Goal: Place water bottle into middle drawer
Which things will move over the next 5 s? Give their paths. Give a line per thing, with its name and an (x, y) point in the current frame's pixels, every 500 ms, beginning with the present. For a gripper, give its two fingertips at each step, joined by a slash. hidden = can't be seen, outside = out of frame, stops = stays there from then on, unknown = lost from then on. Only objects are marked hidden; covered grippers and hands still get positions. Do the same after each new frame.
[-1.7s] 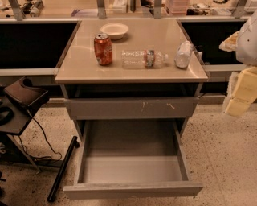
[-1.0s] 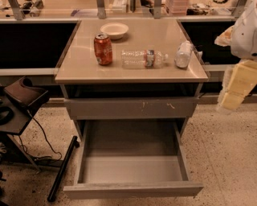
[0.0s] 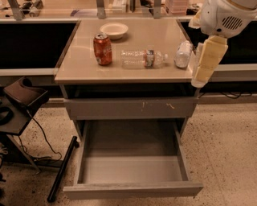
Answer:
robot gripper: (197, 85)/(189, 26) (184, 76)/(175, 21) (167, 72)/(159, 23) (149, 69)/(142, 30) (130, 67)/(125, 36) (134, 66)/(132, 36) (140, 70)/(140, 41) (140, 70)/(139, 42) (138, 67)/(138, 46) (138, 64)/(137, 49) (140, 64)/(140, 48)

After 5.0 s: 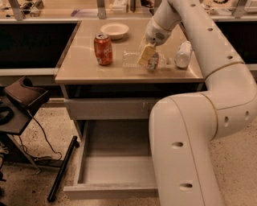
clear water bottle with red label: (146, 60) (145, 57) (142, 59) (139, 64) (135, 69) (131, 66) (128, 64) (126, 63) stops
robot gripper: (140, 64)/(140, 48) (141, 62)/(138, 44) (139, 64)/(135, 47) (134, 69)/(132, 52) (130, 74)/(128, 58) (126, 73)/(124, 56) (123, 71)/(121, 54) (122, 70)/(119, 52) stops

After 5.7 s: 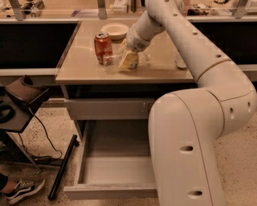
clear water bottle with red label: (126, 61) (135, 53) (146, 35) (133, 36) (128, 46) (127, 69) (132, 107) (135, 131) (136, 138) (138, 146) (144, 157)
robot gripper: (120, 68)/(119, 51) (129, 62)/(127, 43) (139, 47)/(137, 24) (126, 51)/(125, 21) (121, 61)/(120, 32) (120, 81)/(119, 58) (124, 117)/(126, 98) (126, 141)/(129, 122) (127, 148)/(130, 129) (130, 155)/(133, 138) (137, 164)/(138, 150)

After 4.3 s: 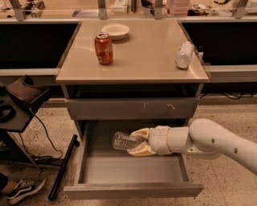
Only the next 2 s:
clear water bottle with red label: (136, 142) (142, 153) (148, 161) (151, 165) (151, 164)
robot gripper: (128, 152)/(131, 134) (135, 161)/(136, 146) (141, 167)/(142, 154) (144, 170)/(145, 156) (143, 169)/(144, 156)

